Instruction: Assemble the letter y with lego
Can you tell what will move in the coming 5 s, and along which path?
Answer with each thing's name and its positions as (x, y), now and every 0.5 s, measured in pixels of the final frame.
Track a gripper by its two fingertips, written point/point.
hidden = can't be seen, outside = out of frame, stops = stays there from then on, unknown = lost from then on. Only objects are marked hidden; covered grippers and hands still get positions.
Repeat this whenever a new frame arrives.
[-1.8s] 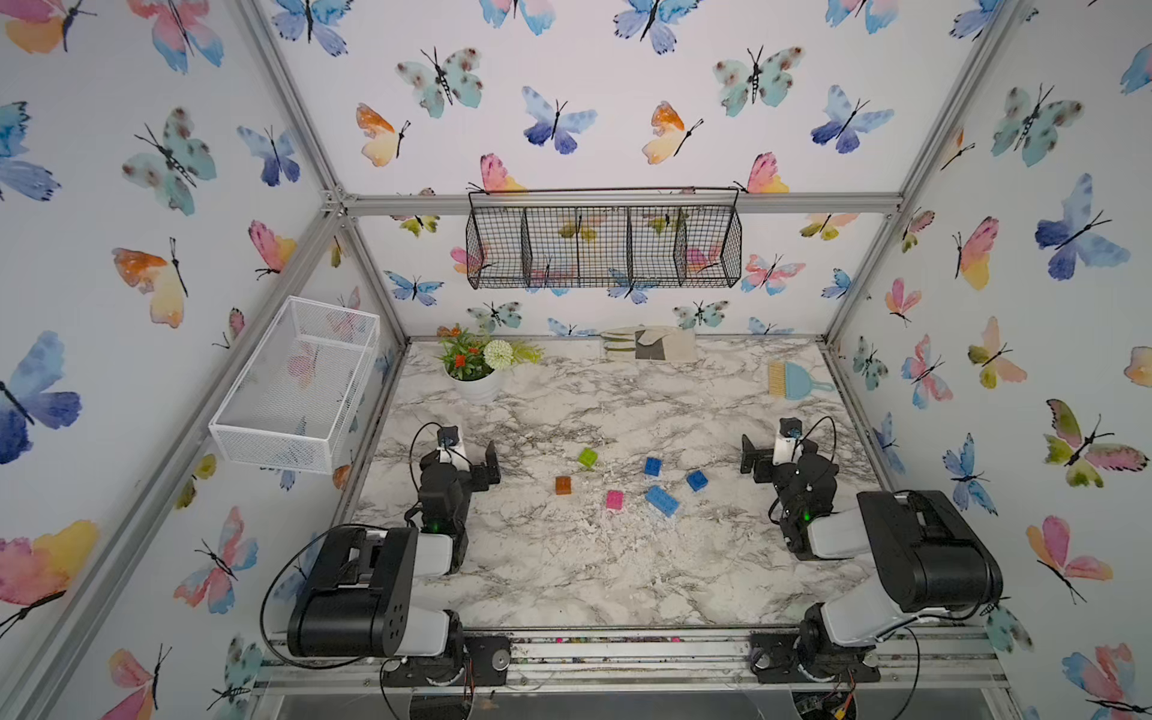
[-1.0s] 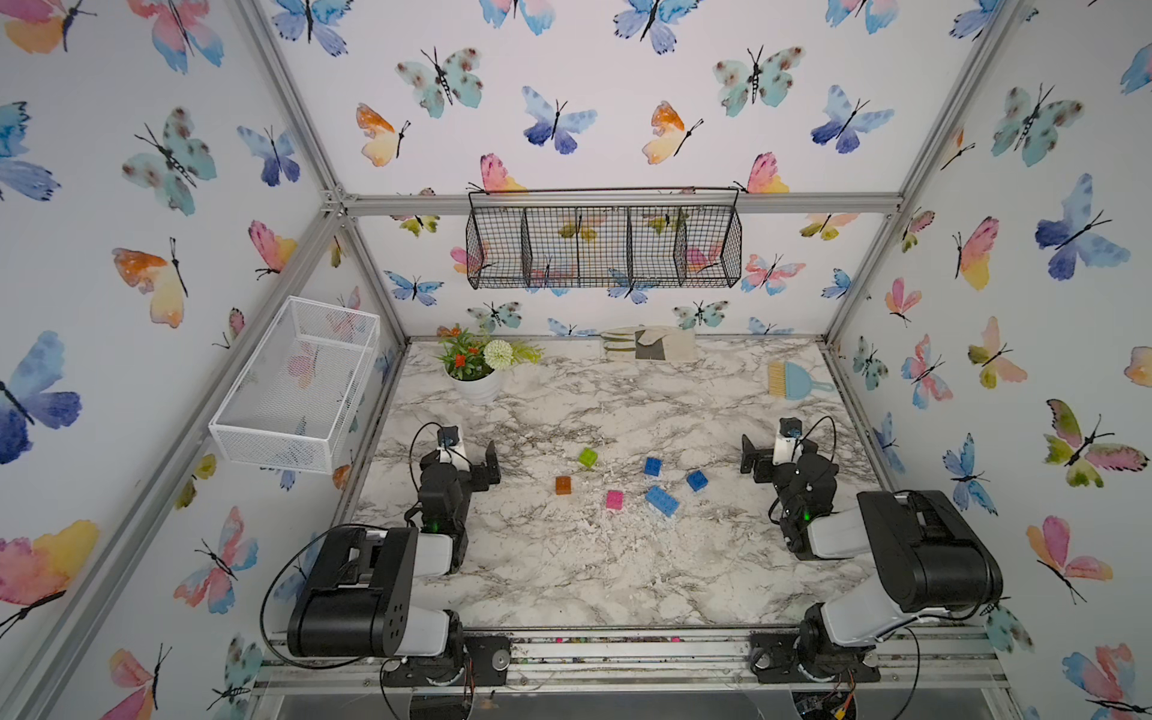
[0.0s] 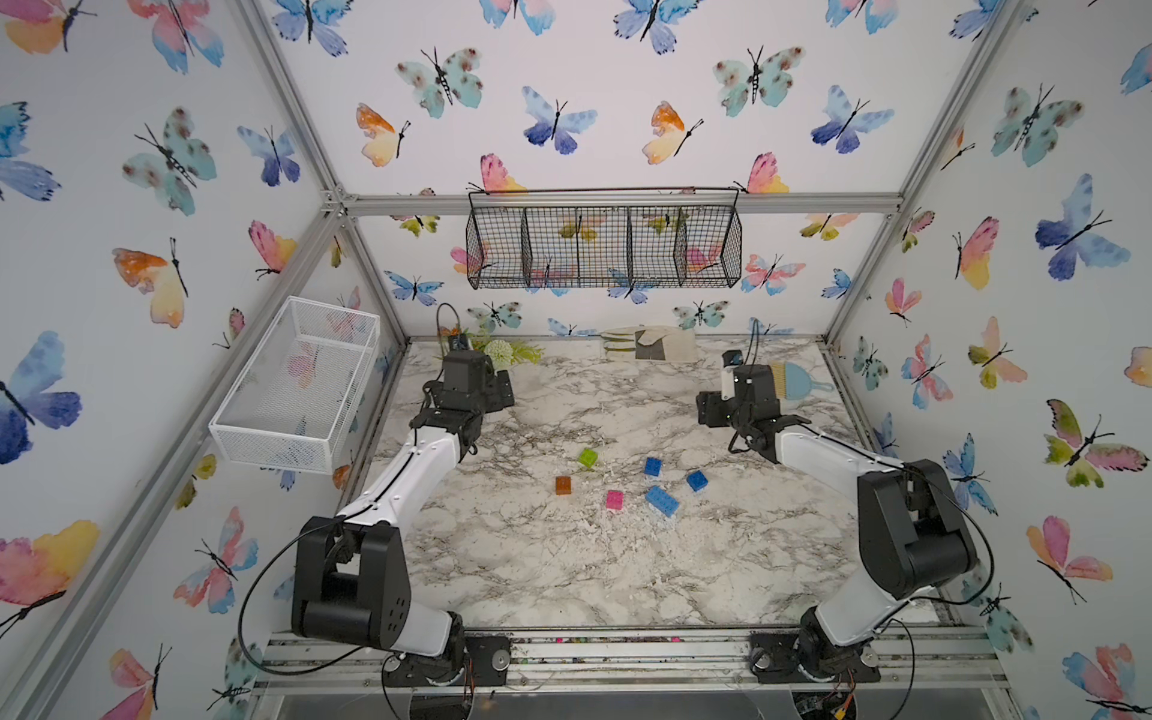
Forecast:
left gripper: (470, 373)/(504, 371) (484, 381)/(516, 379) (498, 389)/(529, 387) stops
right gripper: (698, 398)/(729, 396) (691, 425)/(720, 420) (683, 453)/(711, 444) (680, 474)/(707, 462) (684, 484)/(710, 470) stops

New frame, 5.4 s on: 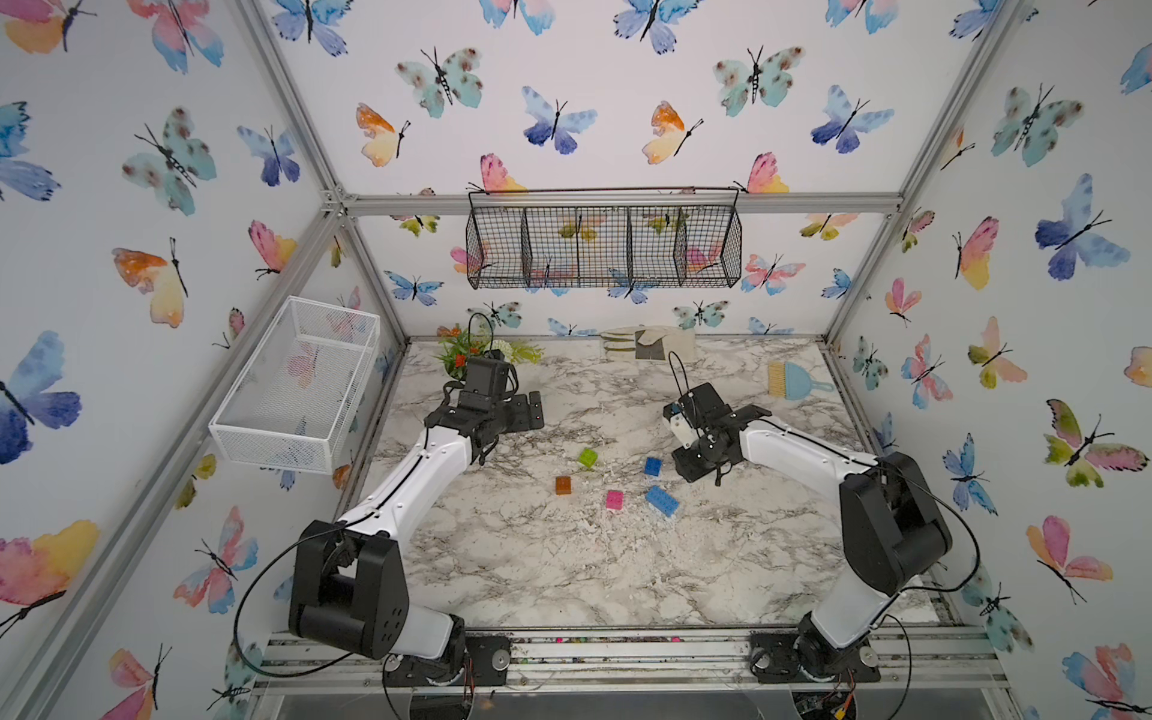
right gripper: (682, 472)/(697, 463) (643, 482)/(655, 472) (643, 483)/(656, 472) (646, 488)/(659, 477) (646, 490)/(659, 479) (646, 491)/(659, 480) (646, 491)/(659, 481) (636, 484)/(649, 473) (629, 477)/(645, 464) (643, 468)/(662, 452) (652, 465)/(672, 447)

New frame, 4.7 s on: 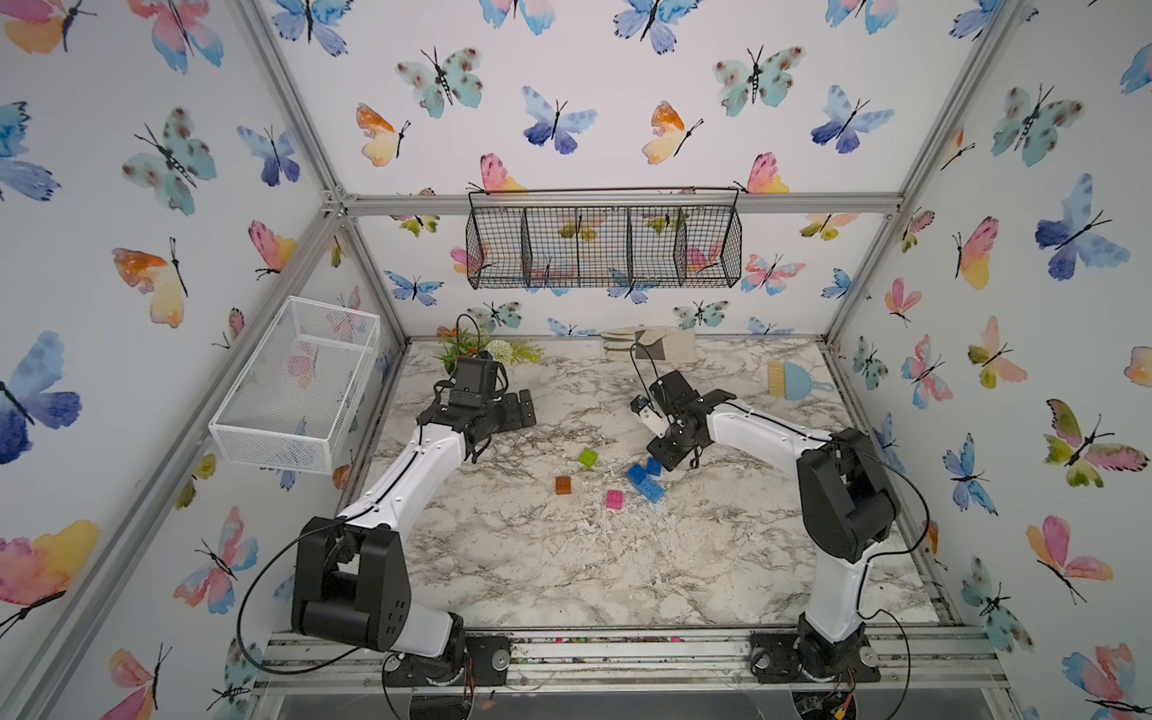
right gripper: (655, 463)/(675, 445) (650, 468)/(670, 450) (648, 471)/(665, 456) (648, 472)/(661, 461) (648, 468)/(661, 457) (661, 452)/(673, 441) (679, 495)/(691, 484) (664, 504)/(677, 493) (661, 502)/(673, 491) stops

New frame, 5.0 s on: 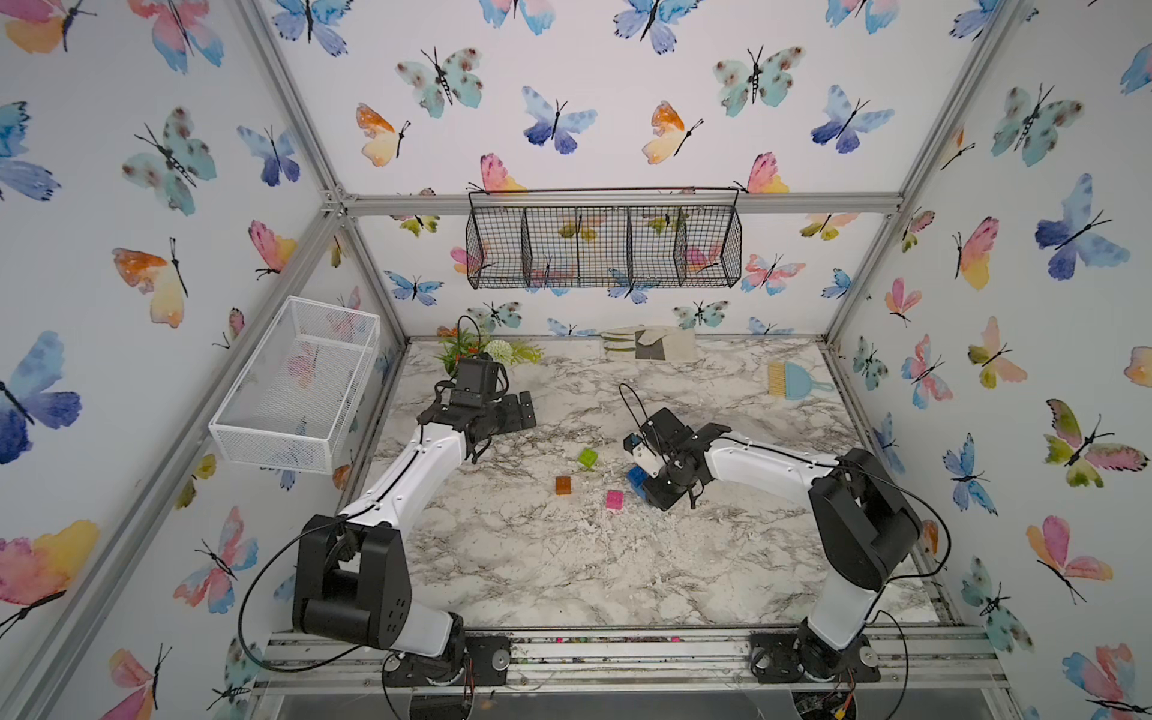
small blue lego brick: (635, 475) (637, 475) (639, 472) (633, 470) (624, 469) (611, 467) (613, 468) (618, 469) stops
long light blue lego brick: (646, 488) (646, 488) (646, 484) (640, 483) (632, 480) (622, 478) (624, 478) (629, 480) (634, 483) stops
right gripper: (653, 500)/(666, 490) (652, 500)/(666, 491) (650, 497)/(664, 490) (642, 498)/(657, 491) (637, 498)/(650, 488) stops

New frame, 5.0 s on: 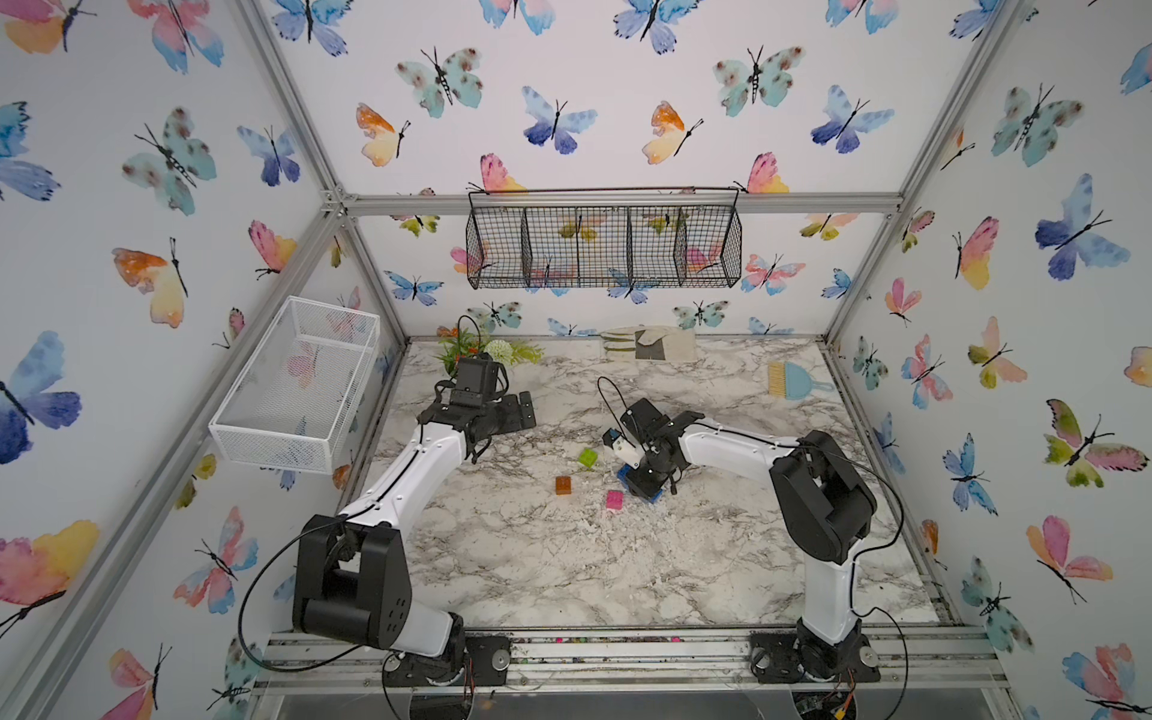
small blue lego brick: (626, 473) (626, 473) (619, 464) (603, 481) (599, 486) stops
long light blue lego brick: (643, 486) (643, 486) (632, 475) (617, 487) stops
right gripper: (637, 491)/(650, 481) (637, 491)/(650, 481) (632, 484)/(643, 473) (621, 496)/(628, 483) (617, 500)/(623, 486) stops

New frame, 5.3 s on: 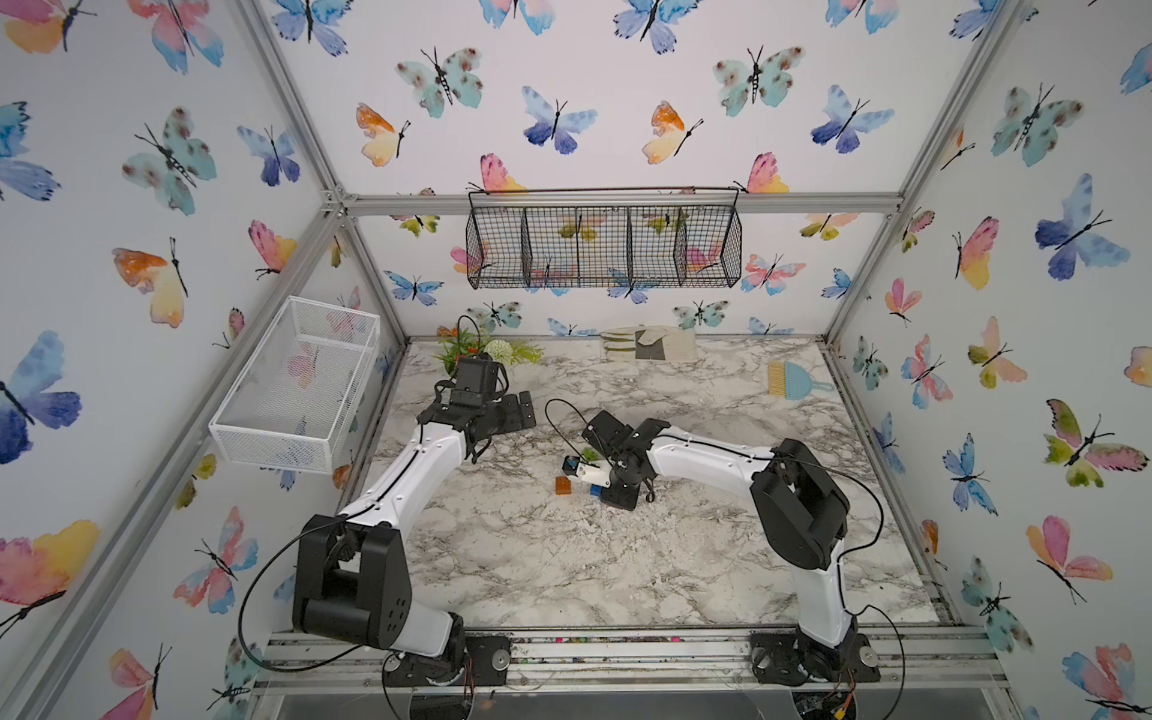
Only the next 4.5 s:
small blue lego brick: (598, 490) (599, 490) (599, 490) hidden hidden hidden hidden (660, 418) stops
long light blue lego brick: (612, 495) (612, 495) (612, 495) hidden hidden hidden hidden (668, 430) stops
left gripper: (497, 394)/(527, 392) (497, 394)/(527, 392) (497, 394)/(527, 392) (497, 394)/(527, 392) (503, 398)/(532, 397) (532, 420)/(557, 421) (560, 441)/(583, 445) (579, 454)/(597, 459) (588, 481)/(604, 486) (596, 500)/(612, 503)
right gripper: (614, 504)/(621, 490) (614, 504)/(621, 491) (613, 505)/(620, 492) (610, 506)/(617, 493) (614, 501)/(622, 489) (633, 480)/(644, 469) (653, 458)/(666, 448) (664, 445)/(679, 436) stops

